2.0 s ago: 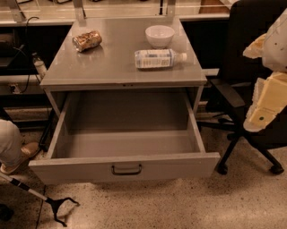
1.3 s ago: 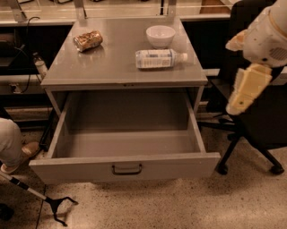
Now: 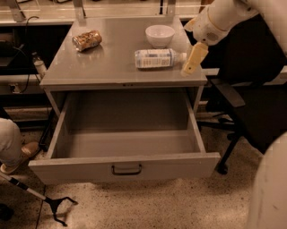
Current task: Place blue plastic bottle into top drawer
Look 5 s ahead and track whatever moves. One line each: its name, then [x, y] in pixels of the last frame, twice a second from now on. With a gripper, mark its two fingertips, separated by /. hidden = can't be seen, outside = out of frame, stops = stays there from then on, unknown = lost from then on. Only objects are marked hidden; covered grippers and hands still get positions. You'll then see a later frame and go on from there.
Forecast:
clear plastic bottle with blue label: [159, 59] [159, 59] [159, 59] [159, 59] [159, 59] [159, 60] [158, 63] [169, 60] [180, 58] [185, 61] [177, 75]
robot gripper: [185, 73]/[185, 28] [178, 73]/[181, 32] [170, 73]/[174, 36] [163, 75]/[167, 39] [159, 76]/[161, 42] [156, 73]/[157, 48] [155, 70]/[156, 53] [167, 68]/[166, 50] [178, 67]/[175, 46] [183, 71]/[180, 48] [174, 85]/[172, 63]

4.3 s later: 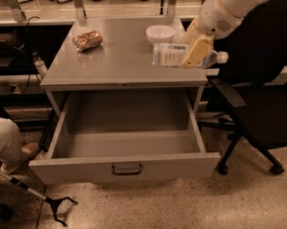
clear plastic bottle with blue label: [187, 56] [180, 70] [172, 84] [164, 98] [155, 113] [150, 122] [145, 122] [139, 121] [135, 124] [131, 127] [130, 129]
robot gripper: [186, 66]/[182, 43] [177, 80]/[175, 58] [168, 95]/[167, 73] [159, 109]/[160, 88] [149, 122]/[152, 104] [142, 131]/[146, 115] [138, 129]/[142, 115] [132, 128]/[137, 114] [127, 130]/[133, 117] [124, 133]/[129, 120] [122, 134]/[127, 121]

